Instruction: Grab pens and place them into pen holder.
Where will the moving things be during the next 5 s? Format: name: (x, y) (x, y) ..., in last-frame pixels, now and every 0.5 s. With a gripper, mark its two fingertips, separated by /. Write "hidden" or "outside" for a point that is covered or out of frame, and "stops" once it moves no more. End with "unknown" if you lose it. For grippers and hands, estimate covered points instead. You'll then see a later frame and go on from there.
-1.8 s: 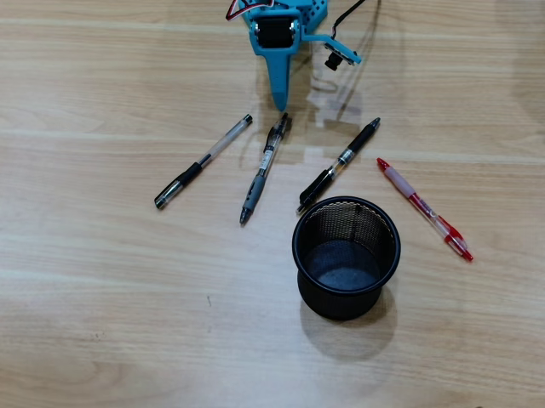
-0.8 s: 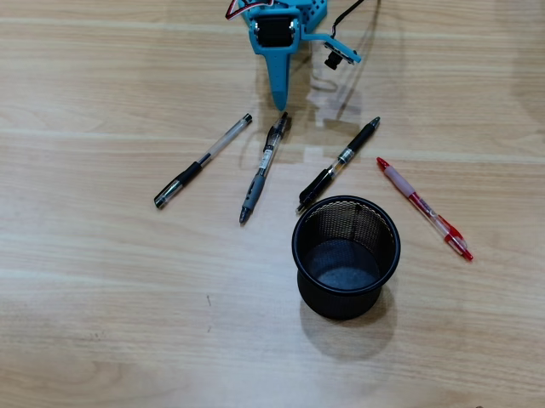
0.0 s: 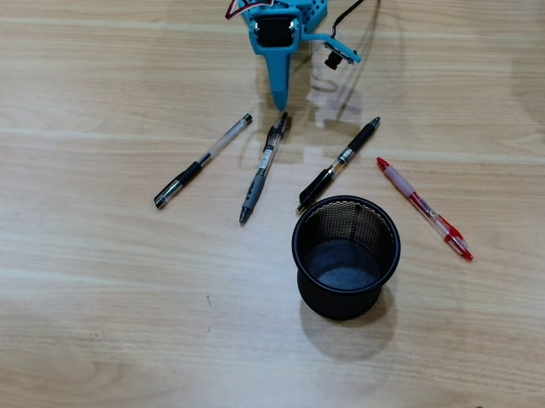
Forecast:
clear pen with black cap: (203, 161) (203, 161) (203, 161) (203, 161) (203, 161) (203, 161) (201, 160) (193, 155) (185, 149) (194, 146) (275, 153)
gripper: (280, 115)/(280, 115) (278, 98)/(278, 98) (258, 97)/(258, 97) (242, 74)/(242, 74) (232, 106)/(206, 101) (219, 146)/(186, 138) (210, 185)/(180, 176) (203, 183)/(192, 179) (204, 183)/(200, 181) (174, 141)/(168, 140) (236, 118)/(228, 117)

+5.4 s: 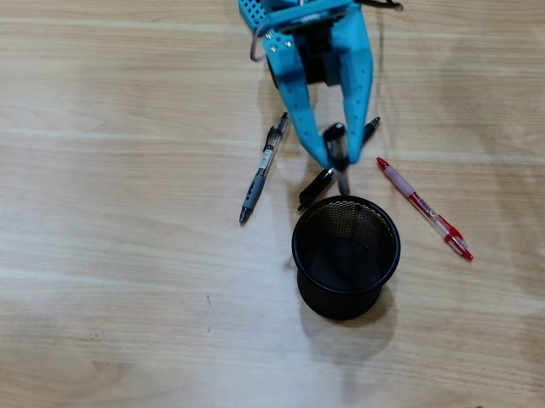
clear pen with black cap: (340, 158) (348, 198) (356, 238) (361, 262) stops
red pen: (425, 209) (425, 209) (425, 209) (425, 209) (425, 209) (425, 209) (425, 209) (425, 209) (425, 209) (425, 209) (435, 205)
gripper: (348, 166)/(339, 167) (372, 221)/(364, 223) (372, 224)/(347, 229) (369, 170)/(368, 171) (330, 100)/(330, 100) (398, 134)/(397, 134) (420, 162)/(402, 177) (427, 164)/(405, 182) (420, 180)/(398, 198) (416, 180)/(398, 195) (417, 179)/(413, 182)

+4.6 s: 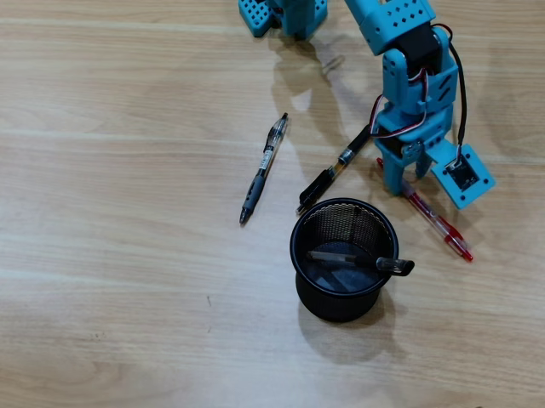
clear pen with black cap: (361, 262) (361, 262) (361, 262) (361, 262) (361, 262) (361, 262) (366, 257) (370, 252) stops
red pen: (425, 209) (438, 204) (419, 186) (399, 169) (380, 166) (357, 220) (352, 252) (355, 263) stops
gripper: (417, 180)/(404, 190) (418, 179)/(414, 182) (451, 143)/(446, 146) (428, 144)/(420, 146) (351, 189)/(342, 190) (349, 234)/(340, 235) (349, 235)/(331, 238) (311, 191)/(308, 191) (269, 135)/(269, 135) (268, 143)/(249, 143) (270, 155)/(251, 154)

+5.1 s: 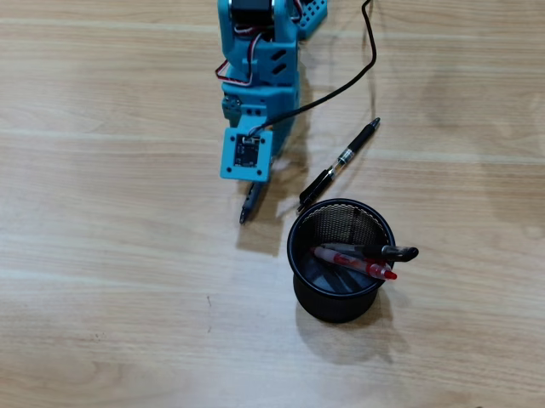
pen with grey grip: (264, 168) (264, 168) (269, 169) (264, 156) (319, 182) (351, 221) (347, 263) (341, 278) stops
gripper: (271, 156)/(252, 155) (274, 172)/(255, 171) (272, 173)/(268, 173) (247, 154)/(241, 153) (299, 161)/(292, 161) (361, 232)/(354, 233) (364, 234)/(343, 237) (342, 168)/(342, 168) (347, 112)/(346, 112) (364, 133)/(338, 129) (365, 138)/(339, 132)

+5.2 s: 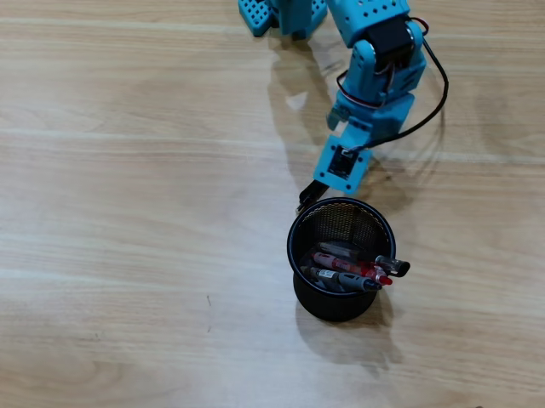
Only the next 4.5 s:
black pen with silver band: (338, 166) (338, 166) (336, 166) (298, 151) (329, 148) (354, 162) (353, 235) (338, 276) (315, 265) (311, 263)
gripper: (367, 145)/(342, 137) (368, 151)/(353, 147) (368, 150)/(362, 149) (320, 133)/(314, 131) (288, 129)/(279, 130) (365, 209)/(356, 210) (357, 243)/(348, 244) (354, 246)/(337, 248) (324, 196)/(322, 196) (281, 142)/(281, 142)

